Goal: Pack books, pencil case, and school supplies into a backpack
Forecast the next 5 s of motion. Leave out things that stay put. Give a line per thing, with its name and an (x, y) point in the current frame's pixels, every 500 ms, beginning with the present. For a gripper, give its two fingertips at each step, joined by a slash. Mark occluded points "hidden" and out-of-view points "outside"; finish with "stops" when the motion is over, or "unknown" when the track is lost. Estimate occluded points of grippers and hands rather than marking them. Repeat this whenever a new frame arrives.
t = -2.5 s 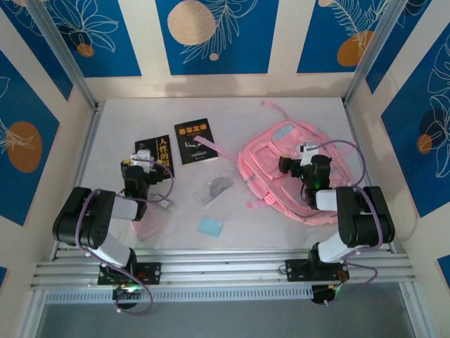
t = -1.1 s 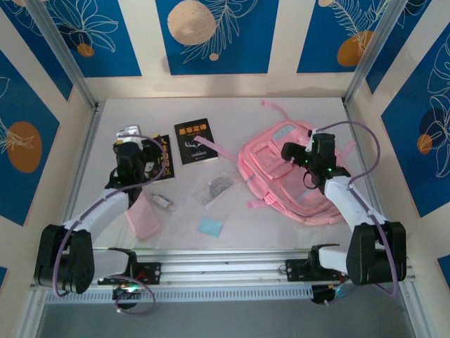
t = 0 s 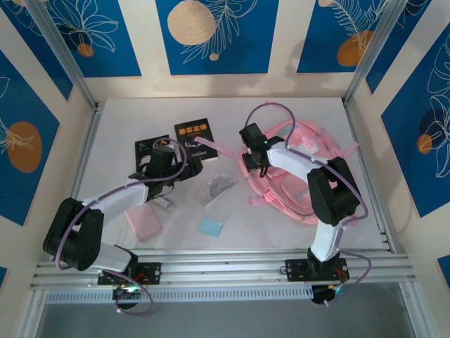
pink backpack: (296, 171) (274, 161) (251, 158) (251, 158) (255, 157) (250, 142) (250, 144) (250, 144) (242, 140) (243, 136) (246, 133)
black book with antler design: (196, 142) (196, 142) (196, 142) (196, 142) (195, 141) (195, 141) (195, 141) (195, 141) (191, 139) (194, 132) (199, 124)
clear pouch of rulers: (217, 187) (216, 188) (216, 189) (216, 189) (216, 189) (214, 188) (214, 188) (214, 188) (210, 188) stops
robot's left gripper: (179, 171)/(199, 162) (184, 169)/(203, 161) (192, 169)/(209, 161) (208, 173)/(226, 166) (219, 158)/(230, 154) (213, 111)/(228, 106) (191, 132)/(209, 127) (198, 167)/(217, 163) (239, 185)/(257, 187) (254, 178)/(271, 181) (250, 167)/(265, 173)
robot's right gripper: (263, 156)/(263, 156) (245, 118)/(246, 118) (246, 110)/(263, 113) (295, 155)/(312, 165) (288, 169)/(295, 175) (247, 167)/(257, 175) (287, 151)/(299, 163) (293, 155)/(303, 165) (288, 155)/(288, 155) (280, 148)/(280, 148) (282, 151)/(282, 151)

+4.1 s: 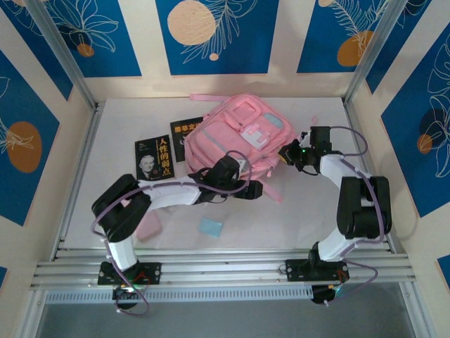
pink backpack: (240, 139) (244, 135) (247, 132) (250, 129) (250, 128) (253, 130) (261, 135) (269, 140) (281, 145) (283, 146) (285, 148)
black book with antler design: (190, 139) (195, 130) (200, 122) (205, 113) stops
robot's left gripper: (244, 186)/(262, 188) (253, 176)/(269, 180) (250, 165)/(267, 172) (251, 165)/(268, 172) (254, 159)/(266, 164) (258, 157)/(258, 157) (245, 167)/(245, 167) (229, 171)/(229, 171) (262, 176)/(262, 176) (263, 182)/(263, 182) (252, 180)/(252, 180)
robot's right gripper: (285, 152)/(285, 152) (279, 148)/(279, 148) (284, 151)/(284, 152) (281, 147)/(281, 148) (279, 146)/(279, 146) (280, 145)/(280, 145) (292, 152)/(293, 152) (304, 153)/(307, 159) (283, 156)/(292, 173) (279, 173)/(282, 184) (290, 181)/(290, 181)

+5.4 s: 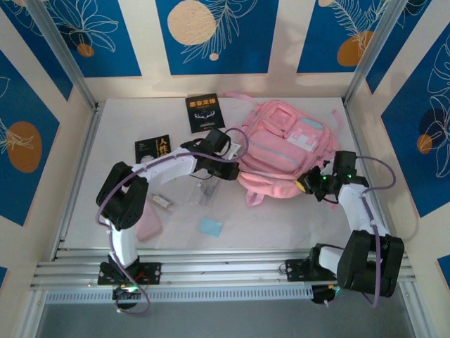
pink backpack: (287, 149) (277, 150) (279, 148) (280, 146) (282, 146) (287, 146) (290, 150) stops
robot's left gripper: (237, 173)/(237, 173) (265, 187)/(265, 187) (276, 180)/(276, 180) (270, 183)/(270, 183) (236, 164)/(236, 164) (238, 147)/(239, 147) (228, 146)/(240, 147) (191, 139)/(206, 136) (187, 142)/(201, 137) (187, 152)/(201, 147) (187, 148)/(200, 143)
robot's right gripper: (305, 182)/(305, 182) (322, 163)/(329, 176) (291, 180)/(299, 197) (297, 183)/(298, 184) (304, 187)/(305, 189) (308, 184)/(309, 186) (309, 169)/(317, 179) (268, 138)/(278, 144) (232, 122)/(240, 125) (224, 123)/(231, 125) (216, 121)/(222, 123)

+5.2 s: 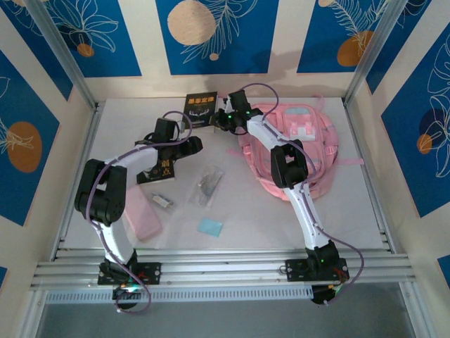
black book with antler design: (200, 112) (201, 122) (203, 133) (204, 137) (203, 137) (200, 136) (201, 136) (210, 141) (219, 146) (226, 147) (229, 149)
robot's left gripper: (187, 149)/(200, 144) (185, 150)/(198, 145) (181, 145)/(194, 140) (182, 150)/(194, 146) (184, 151)/(194, 148) (184, 151)/(193, 148) (183, 152)/(196, 146) (190, 143)/(200, 134) (202, 140)/(209, 132) (204, 151)/(213, 142) (220, 152)/(226, 144)
robot's right gripper: (215, 120)/(217, 121) (216, 125)/(216, 125) (222, 144)/(222, 145) (222, 131)/(230, 133) (216, 137)/(224, 139) (210, 130)/(216, 132) (215, 131)/(215, 131) (220, 130)/(220, 130) (232, 138)/(232, 138) (240, 136)/(240, 136) (248, 145)/(248, 145)

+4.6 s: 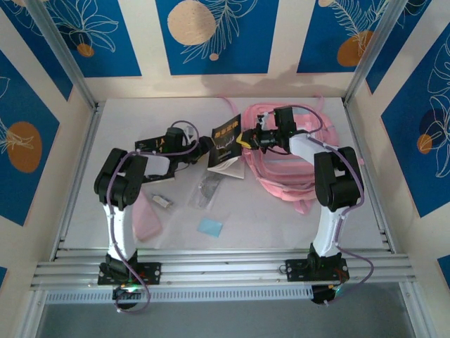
pink backpack: (290, 151) (290, 151) (290, 151) (290, 151) (290, 151) (290, 151) (290, 151) (290, 151) (288, 150) (259, 145) (246, 143)
black book with antler design: (226, 148) (231, 149) (234, 150) (219, 131) (208, 127) (202, 128) (233, 131) (281, 139) (323, 145) (289, 145) (289, 133)
robot's left gripper: (207, 151)/(216, 143) (220, 150)/(225, 144) (222, 146)/(223, 145) (206, 124)/(207, 122) (196, 127)/(197, 125) (192, 130)/(192, 128) (199, 136)/(204, 128) (237, 150)/(246, 146) (253, 162)/(264, 161) (242, 164)/(242, 164) (211, 163)/(223, 163)
robot's right gripper: (241, 138)/(241, 138) (250, 145)/(250, 145) (245, 140)/(255, 152) (227, 146)/(242, 161) (208, 136)/(213, 156) (211, 135)/(210, 143) (228, 129)/(228, 131) (305, 114)/(306, 116) (329, 161)/(330, 163) (305, 159)/(306, 162) (283, 147)/(284, 149)

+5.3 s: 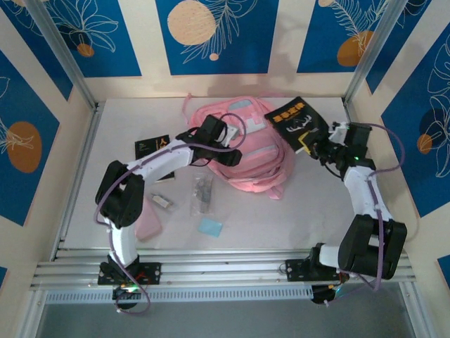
pink backpack: (243, 143) (243, 143) (240, 138) (239, 136) (238, 134) (236, 132) (236, 133) (236, 133) (236, 134) (232, 135) (232, 135)
black book with antler design: (298, 125) (317, 142) (322, 141) (306, 143) (291, 146) (275, 149) hidden hidden hidden hidden hidden
robot's left gripper: (228, 151)/(239, 157) (247, 160)/(258, 171) (252, 162)/(252, 162) (249, 154)/(249, 154) (246, 130)/(246, 130) (246, 120)/(247, 120) (246, 122)/(246, 122) (246, 122)/(246, 122) (247, 125)/(247, 125) (227, 140)/(235, 137) (166, 157)/(177, 151)
robot's right gripper: (307, 137)/(308, 140) (325, 155)/(325, 158) (329, 155)/(330, 157) (334, 153)/(335, 156) (333, 158)/(334, 161) (284, 158)/(286, 160) (255, 133)/(256, 135) (251, 124)/(257, 139) (277, 132)/(292, 148) (256, 142)/(277, 150) (212, 153)/(230, 156)

